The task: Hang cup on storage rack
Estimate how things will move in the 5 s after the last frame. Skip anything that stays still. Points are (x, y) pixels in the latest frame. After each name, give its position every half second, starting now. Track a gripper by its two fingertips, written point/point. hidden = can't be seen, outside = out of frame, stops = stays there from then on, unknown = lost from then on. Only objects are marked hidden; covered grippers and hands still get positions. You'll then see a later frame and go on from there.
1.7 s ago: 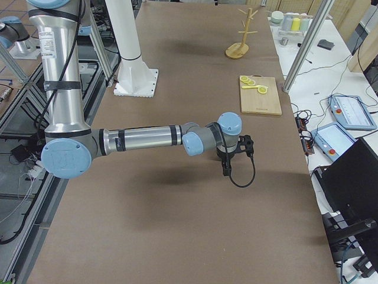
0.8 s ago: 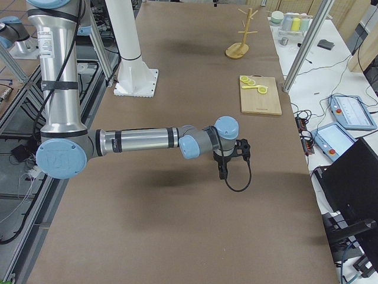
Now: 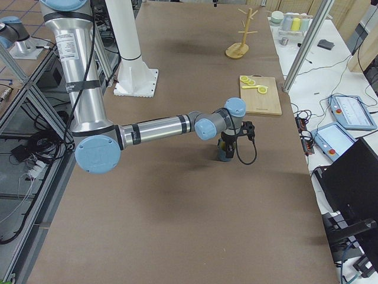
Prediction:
dark teal cup: (224, 151) (224, 151) (223, 144) (221, 122) (219, 100) (216, 83) (209, 81) (203, 80) stops
robot's left gripper: (214, 1)/(213, 6) (214, 1)/(213, 6) (215, 1)/(214, 6) (215, 1)/(214, 6) (215, 1)/(214, 6) (215, 2)/(214, 7) (215, 2)/(214, 7) (216, 7)/(215, 11) (214, 24)/(213, 26) (209, 43)/(206, 45) (202, 58)/(196, 60)
robot's right gripper: (225, 142)/(228, 157) (228, 142)/(230, 157) (229, 149)/(230, 158) (231, 150)/(231, 150) (228, 115)/(228, 116) (216, 84)/(216, 85) (205, 82)/(205, 83) (203, 79)/(204, 84) (210, 81)/(211, 93) (217, 97)/(219, 109) (219, 105)/(222, 118)

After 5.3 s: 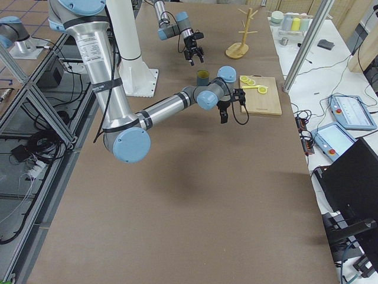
dark teal cup: (203, 80) (203, 80) (203, 80) (203, 80) (203, 80) (203, 80) (207, 74) (211, 68) (220, 57) (234, 41) (244, 31)
robot's left gripper: (200, 62)/(191, 65) (201, 67)/(191, 70) (202, 70)/(192, 72) (202, 72)/(193, 75) (202, 74)/(194, 77) (202, 76)/(195, 78) (200, 77)/(198, 78) (202, 73)/(200, 73) (212, 58)/(211, 57) (225, 44)/(225, 42) (239, 29)/(240, 26)

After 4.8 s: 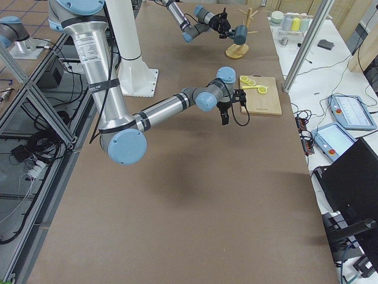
dark teal cup: (240, 35) (248, 26) (256, 18) (254, 19) (253, 20) stops
robot's left gripper: (233, 35)/(234, 33) (242, 25)/(244, 22) (248, 18)/(249, 15) (248, 19)/(250, 16) (246, 20)/(248, 17) (244, 21)/(246, 18) (242, 21)/(247, 13) (229, 18)/(236, 5) (222, 16)/(225, 7) (224, 9)/(223, 11) outside/(222, 5)
robot's right gripper: (221, 110)/(224, 124) (222, 109)/(225, 123) (222, 109)/(225, 123) (222, 109)/(225, 123) (222, 110)/(225, 123) (222, 110)/(225, 123) (223, 112)/(225, 125) (224, 113)/(226, 126) (231, 123)/(233, 137) (230, 148)/(234, 165) (219, 169)/(222, 187)

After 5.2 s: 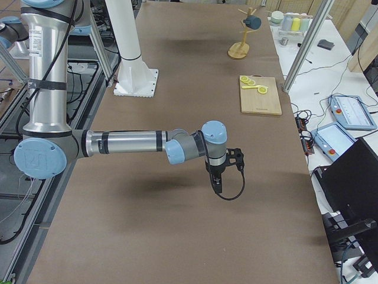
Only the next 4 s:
robot's left gripper: outside/(222, 3) outside/(217, 1) outside/(211, 1) outside stops
robot's right gripper: (216, 173)/(219, 191) (212, 181)/(215, 199) (210, 182)/(212, 201) (207, 184)/(209, 204) (207, 184)/(208, 204) (208, 183)/(210, 203) (207, 183)/(209, 203) (210, 184)/(211, 203) (212, 181)/(213, 200)

